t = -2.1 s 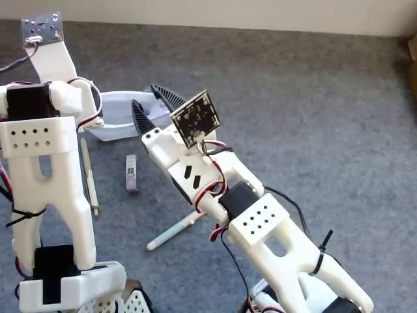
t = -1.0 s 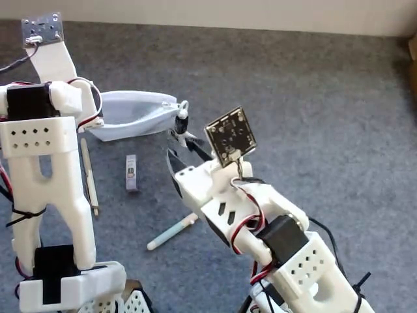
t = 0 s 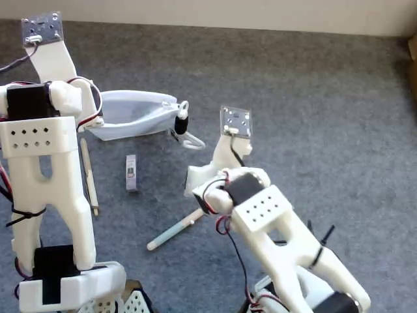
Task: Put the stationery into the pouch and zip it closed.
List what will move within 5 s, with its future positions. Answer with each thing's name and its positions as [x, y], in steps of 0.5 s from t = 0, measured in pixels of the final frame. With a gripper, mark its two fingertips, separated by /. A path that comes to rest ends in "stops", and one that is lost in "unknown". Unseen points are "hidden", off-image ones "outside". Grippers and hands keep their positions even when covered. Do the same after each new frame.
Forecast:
pastel blue and pink pen: [181, 226] [181, 226] [184, 228] [198, 236] [199, 234] [190, 213] [183, 183] [162, 140] [153, 103] [149, 81] [149, 102]
right gripper: [192, 183]/[208, 181] [202, 203]/[218, 202] [204, 210]/[218, 207] [207, 210]/[217, 210] [205, 203]/[215, 204] [197, 173]/[208, 174] [189, 143]/[201, 143] [170, 108]/[186, 106] [167, 80]/[187, 76] [164, 63]/[186, 59] [158, 85]/[177, 79]

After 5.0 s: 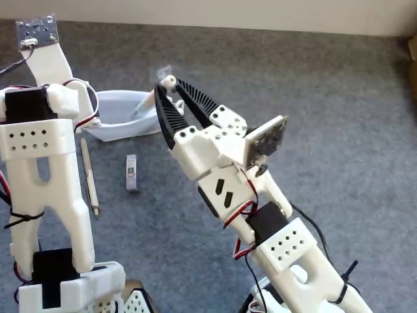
white mesh zipper pouch: [126, 115] [127, 117] [127, 115] [128, 113] [82, 88] [30, 93] [19, 103] [18, 108] [18, 109] [33, 106] [58, 100]
pastel blue and pink pen: [149, 102] [143, 117] hidden hidden [78, 82] [35, 94] hidden hidden hidden hidden hidden
small lavender eraser: [132, 173] [132, 173] [132, 173] [132, 173] [132, 173] [132, 173] hidden [132, 173] [135, 174] [144, 167] [159, 147]
left gripper: [76, 123]/[79, 116] [77, 123]/[79, 116] [77, 123]/[79, 116] [78, 120]/[81, 113] [31, 102]/[33, 94] outside outside outside outside outside outside
right gripper: [158, 85]/[177, 79] [155, 98]/[169, 94] [158, 98]/[184, 83] [158, 98]/[184, 83] [164, 122]/[189, 111] [141, 151]/[165, 143] [122, 165]/[144, 158] [120, 173]/[140, 167] [127, 176]/[142, 172] [137, 168]/[149, 165] [152, 148]/[165, 145]

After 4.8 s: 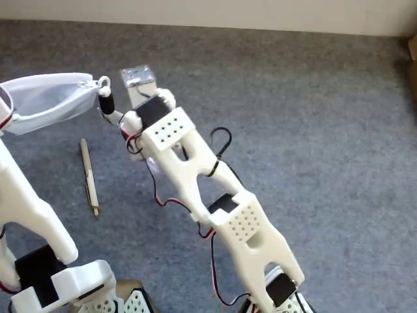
white mesh zipper pouch: [48, 102] [72, 97] [98, 96] [121, 105] [128, 111] [128, 111] [128, 111] [128, 111] [128, 112] [128, 112] [101, 100]
small lavender eraser: [151, 155] [170, 136] [186, 124] [192, 122] [184, 114] [163, 99] [142, 83] [130, 83] hidden hidden hidden
left gripper: outside outside [46, 108]/[48, 100] [70, 112]/[72, 105] [78, 115]/[81, 109] [78, 115]/[81, 109] [78, 115]/[81, 109] [78, 115]/[81, 109] [78, 115]/[81, 109] [78, 115]/[81, 109] [47, 108]/[49, 100]
right gripper: [145, 156]/[157, 153] [163, 135]/[177, 133] [178, 121]/[193, 120] [182, 117]/[200, 116] [173, 110]/[192, 108] [153, 97]/[172, 94] [134, 85]/[153, 79] [122, 86]/[140, 79] [122, 95]/[143, 81] [129, 105]/[152, 88] [141, 127]/[164, 114]

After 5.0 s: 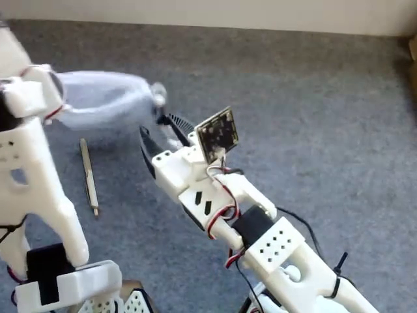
white mesh zipper pouch: [101, 100] [52, 93] [23, 98] [0, 101] [0, 101] [0, 101] [0, 101] [0, 101] [23, 95] [62, 85] [97, 87]
beige and white pen: [89, 177] [89, 177] [89, 177] [89, 177] [89, 177] hidden [101, 178] [118, 172] [139, 163] [161, 155] [191, 163]
left gripper: [47, 108]/[49, 100] [1, 110]/[3, 102] outside outside outside outside outside outside outside outside [43, 99]/[46, 92]
right gripper: [141, 127]/[164, 114] [117, 155]/[137, 137] [100, 177]/[119, 161] [84, 195]/[104, 181] [80, 196]/[101, 183] [85, 191]/[102, 180] [101, 188]/[110, 183] [118, 181]/[126, 176] [138, 172]/[146, 167] [160, 163]/[168, 159] [189, 171]/[197, 167]

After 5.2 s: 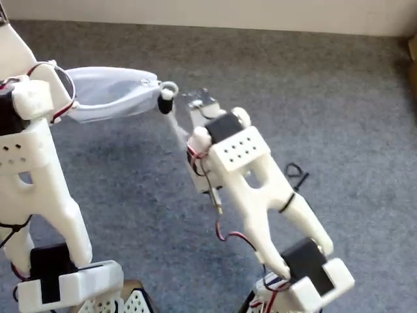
white mesh zipper pouch: [109, 94] [113, 103] [113, 104] [112, 111] [111, 115] [112, 117] stops
beige and white pen: [207, 175] [226, 203] [231, 208] [230, 210] [231, 210] [231, 209] [229, 203] [223, 187] [194, 156] [160, 106] [130, 67]
left gripper: [55, 102]/[58, 95] [61, 110]/[63, 102] [61, 110]/[63, 103] [61, 116]/[64, 109] [61, 119]/[64, 112] [62, 121]/[65, 114] [63, 125]/[66, 117] stops
right gripper: [205, 183]/[214, 179] [223, 210]/[233, 207] [220, 205]/[238, 199] [215, 195]/[233, 189] [214, 188]/[231, 183] [218, 186]/[230, 183] [219, 178]/[227, 175] [215, 158]/[224, 156] [183, 126]/[194, 123] [147, 76]/[162, 73] [122, 36]/[139, 33]

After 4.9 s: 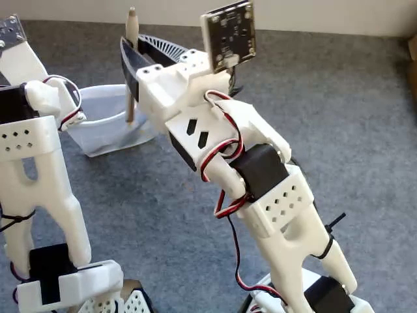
white mesh zipper pouch: [113, 119] [113, 119] [113, 119] [116, 120] [119, 120] stops
beige and white pen: [131, 69] [124, 57] [126, 73] hidden hidden hidden [133, 117] stops
left gripper: [63, 125]/[66, 117] [63, 125]/[66, 117] [63, 125]/[66, 117] [66, 124]/[69, 117] [69, 124]/[72, 117] [72, 124]/[75, 117] [74, 123]/[77, 116] [72, 123]/[75, 117] stops
right gripper: [123, 38]/[139, 35] [121, 27]/[138, 25] [123, 47]/[138, 46] [126, 56]/[146, 54] [129, 66]/[153, 61] [145, 65]/[174, 59] [197, 40]/[229, 36] [182, 97]/[211, 90] [169, 125]/[195, 115] [163, 121]/[187, 112] [161, 122]/[177, 115]

